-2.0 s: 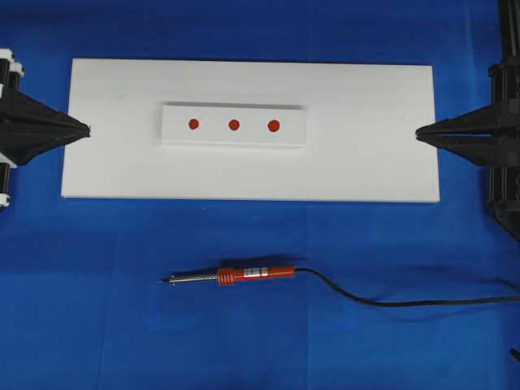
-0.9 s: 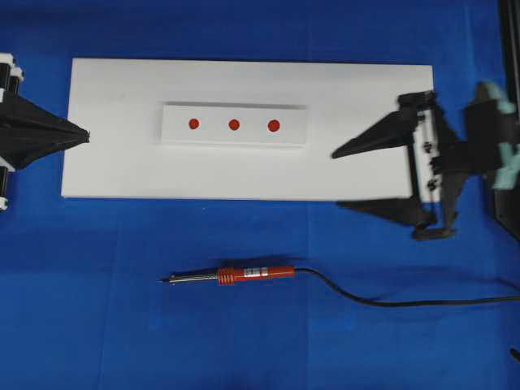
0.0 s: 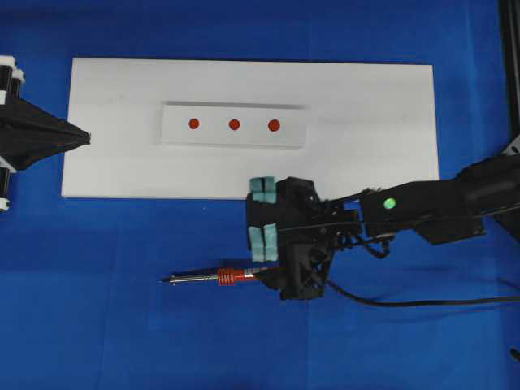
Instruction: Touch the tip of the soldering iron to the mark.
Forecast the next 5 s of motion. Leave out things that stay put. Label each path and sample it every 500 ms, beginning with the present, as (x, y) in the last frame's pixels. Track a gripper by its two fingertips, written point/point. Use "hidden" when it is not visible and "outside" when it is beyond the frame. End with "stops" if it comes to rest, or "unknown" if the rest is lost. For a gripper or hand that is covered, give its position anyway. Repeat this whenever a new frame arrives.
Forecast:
red-handled soldering iron: (229, 276) (229, 276) (228, 275) (229, 274) (235, 271) (245, 266) (251, 211) (263, 134) (271, 82) (279, 87) (285, 93)
robot's right gripper: (254, 282)/(256, 231) (242, 302)/(245, 254) (237, 282)/(237, 274) (236, 282)/(237, 275) (244, 278)/(244, 271) (257, 272)/(257, 265) (258, 239)/(259, 231) (273, 141)/(274, 133) (279, 88)/(281, 81) (290, 93)/(292, 86) (302, 100)/(303, 93)

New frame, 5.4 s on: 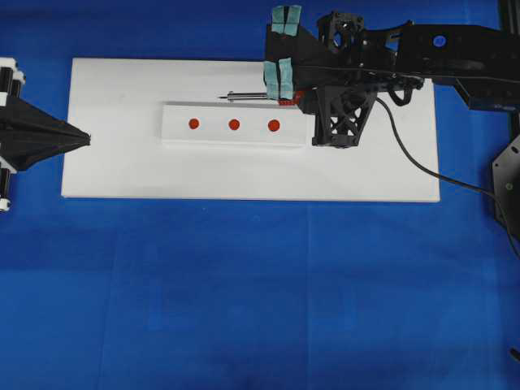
red-handled soldering iron: (289, 97) (282, 108) (274, 114) (266, 119) (258, 124) (258, 123) (258, 123) (269, 103) (278, 89) (288, 89) (309, 94)
robot's right gripper: (301, 101)/(302, 93) (292, 110)/(294, 103) (270, 122)/(271, 115) (265, 129)/(265, 122) (264, 128)/(265, 121) (265, 126)/(266, 120) (265, 126)/(266, 119) (272, 107)/(273, 100) (287, 92)/(288, 84) (304, 95)/(305, 87) (324, 99)/(325, 91)

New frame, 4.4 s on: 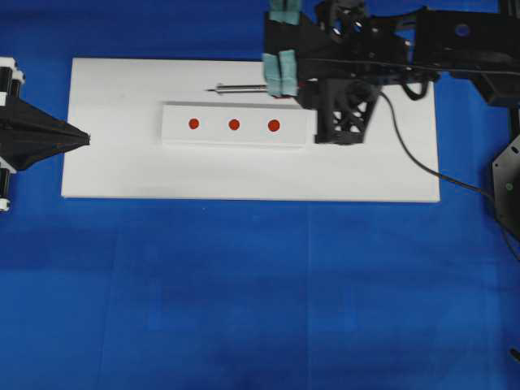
red-handled soldering iron: (284, 89) (305, 93) (310, 106) (302, 119) (300, 122) (301, 121) (301, 121) (299, 122) (304, 110) (308, 88) (325, 87)
robot's right gripper: (295, 93)/(296, 85) (324, 99)/(325, 91) (318, 110)/(319, 103) (307, 125)/(308, 118) (309, 125)/(310, 119) (308, 126)/(309, 119) (308, 126)/(309, 119) (306, 127)/(307, 120) (311, 118)/(312, 111) (319, 89)/(320, 81) (330, 92)/(332, 84)

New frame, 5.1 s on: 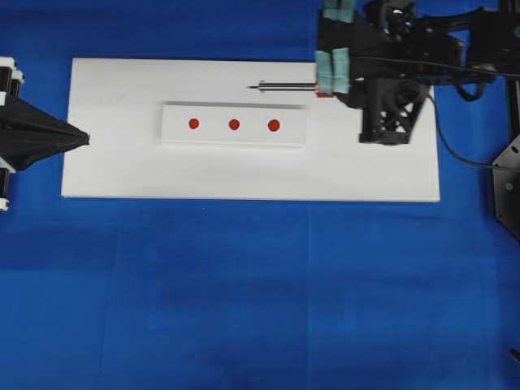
red-handled soldering iron: (328, 88) (348, 90) (360, 94) (357, 106) (348, 119) (345, 124) (345, 124) (344, 124) (345, 123) (349, 113) (358, 98)
robot's right gripper: (339, 93)/(340, 85) (370, 97)/(372, 89) (371, 98)/(372, 90) (364, 115)/(366, 107) (352, 130)/(353, 123) (352, 131)/(353, 124) (352, 130)/(353, 123) (352, 130)/(353, 124) (352, 130)/(353, 124) (355, 126)/(357, 119) (370, 99)/(372, 91)

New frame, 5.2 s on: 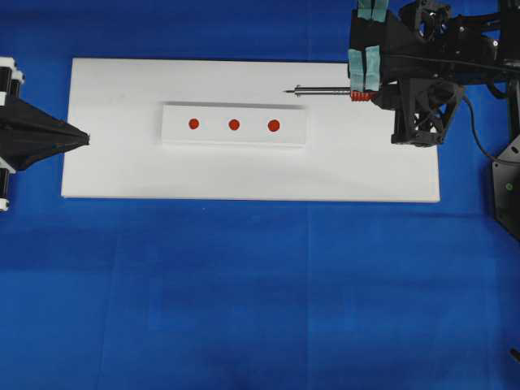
red-handled soldering iron: (363, 91) (362, 101) (358, 193) (349, 242) (325, 263) (274, 256) (237, 256) (229, 265) (224, 271) stops
robot's right gripper: (375, 96)/(376, 89) (373, 108)/(374, 100) (370, 193)/(371, 185) (369, 269)/(371, 261) (346, 270)/(347, 262) (279, 264)/(280, 256) (247, 263)/(248, 255) (237, 272)/(238, 264) (232, 282)/(233, 275) (236, 284)/(236, 277) (244, 282)/(244, 275)

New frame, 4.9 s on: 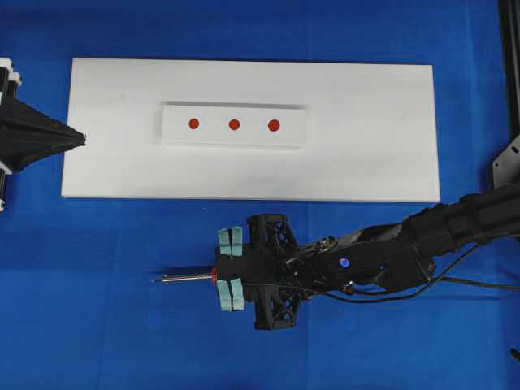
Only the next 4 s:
robot's right gripper: (242, 282)/(243, 275) (250, 280)/(251, 272) (250, 302)/(253, 252) (256, 281)/(262, 226) (266, 272)/(274, 215) (258, 194)/(269, 139) (259, 161)/(274, 107) (318, 149)/(334, 92) (390, 141)/(403, 80)

